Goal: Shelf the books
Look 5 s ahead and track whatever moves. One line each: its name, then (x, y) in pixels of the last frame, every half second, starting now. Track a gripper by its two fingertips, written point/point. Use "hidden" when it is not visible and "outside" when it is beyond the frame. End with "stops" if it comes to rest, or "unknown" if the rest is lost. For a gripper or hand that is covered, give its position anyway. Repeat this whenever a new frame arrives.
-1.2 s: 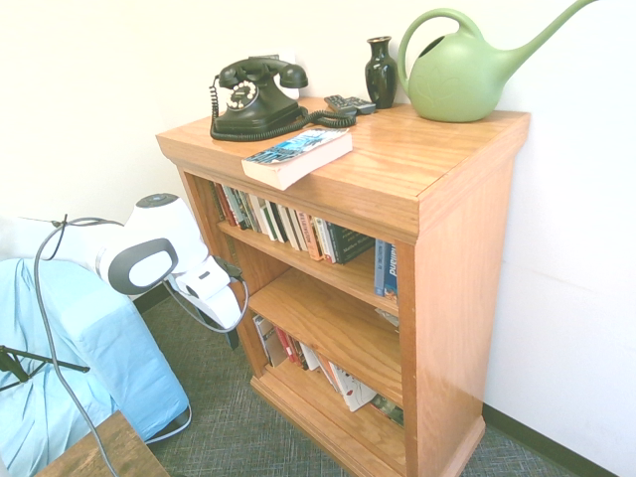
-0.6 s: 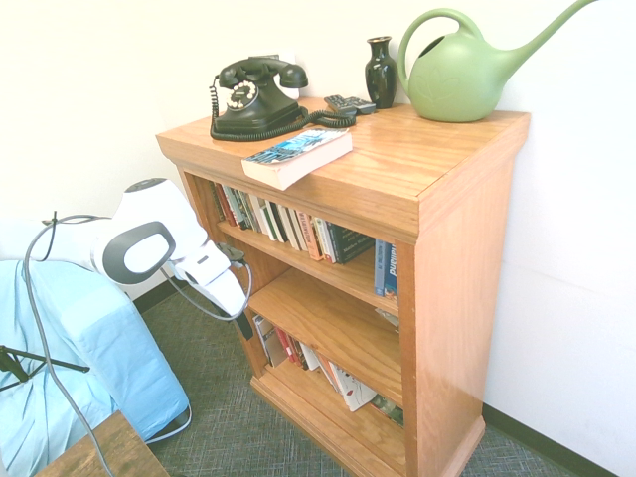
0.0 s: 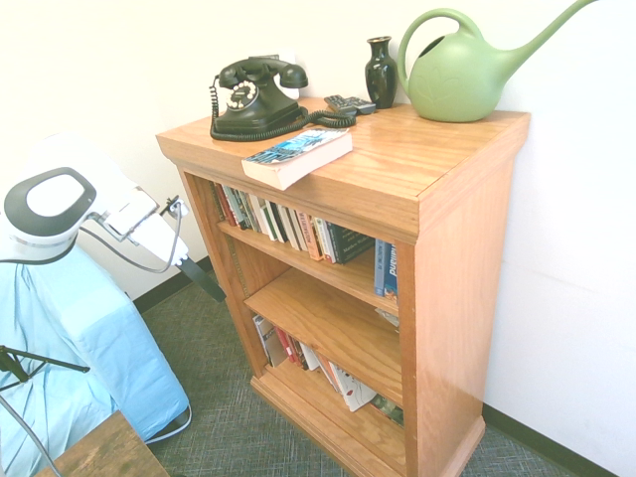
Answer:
blue paperback book: (297, 157) (297, 157) (297, 157) (297, 157) (297, 157) (298, 157) (300, 155) (302, 154) (303, 152) (285, 162) (253, 194)
robot gripper: (222, 299)/(210, 287) (224, 257)/(224, 263) (227, 216)/(238, 239) (235, 184)/(252, 219) (253, 167)/(267, 204) (268, 155)/(280, 193) (274, 162)/(283, 191) (281, 168)/(286, 190) (286, 172)/(288, 189) (271, 189)/(271, 204) (240, 235)/(238, 244)

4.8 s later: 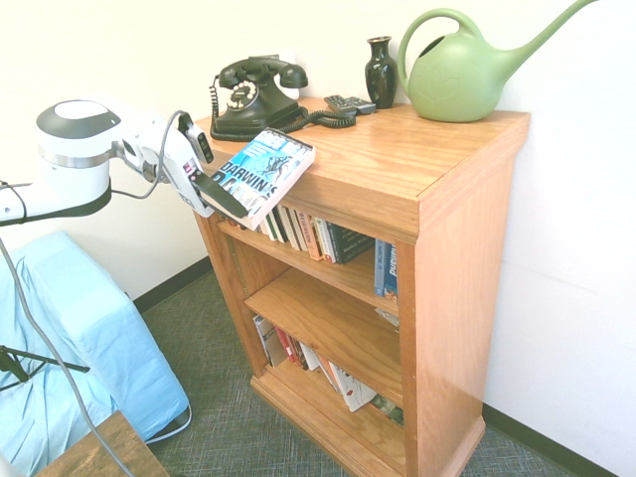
blue paperback book: (258, 178) (245, 218) (252, 272) (280, 296) (308, 294) (331, 274) (344, 266) (355, 261) (365, 257) (369, 258) (370, 259)
robot gripper: (245, 214)/(245, 227) (233, 267)/(228, 270) (243, 327)/(236, 325) (272, 351)/(263, 346) (300, 347)/(291, 341) (327, 320)/(317, 315) (347, 305)/(336, 300) (359, 292)/(348, 287) (372, 283)/(361, 278) (378, 280)/(366, 275) (382, 284)/(359, 272)

